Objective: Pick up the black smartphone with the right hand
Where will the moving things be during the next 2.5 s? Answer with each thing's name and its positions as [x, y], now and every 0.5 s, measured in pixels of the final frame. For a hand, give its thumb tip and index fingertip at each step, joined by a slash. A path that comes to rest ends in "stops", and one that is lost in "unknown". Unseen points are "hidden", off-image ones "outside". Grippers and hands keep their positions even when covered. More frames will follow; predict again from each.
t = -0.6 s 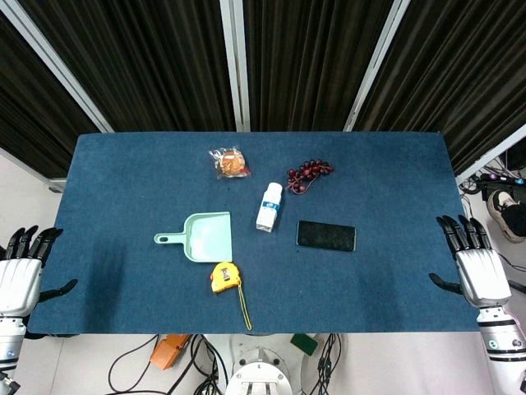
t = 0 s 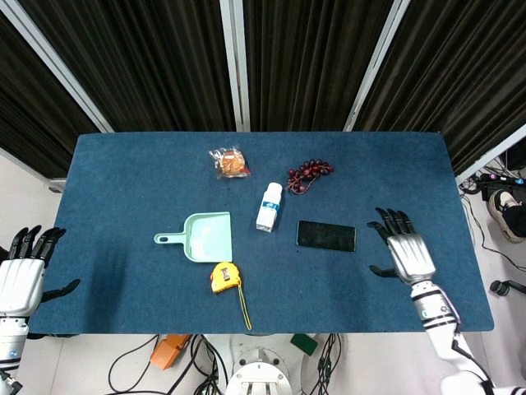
black smartphone: [326, 236] [326, 236] [326, 236] [327, 235] [334, 235] [345, 240]
right robot hand: [370, 267]/[368, 224] [334, 258]/[332, 221] [330, 254]/[327, 222] [332, 249]/[329, 221] [341, 245]/[335, 225] [352, 246]/[344, 232]

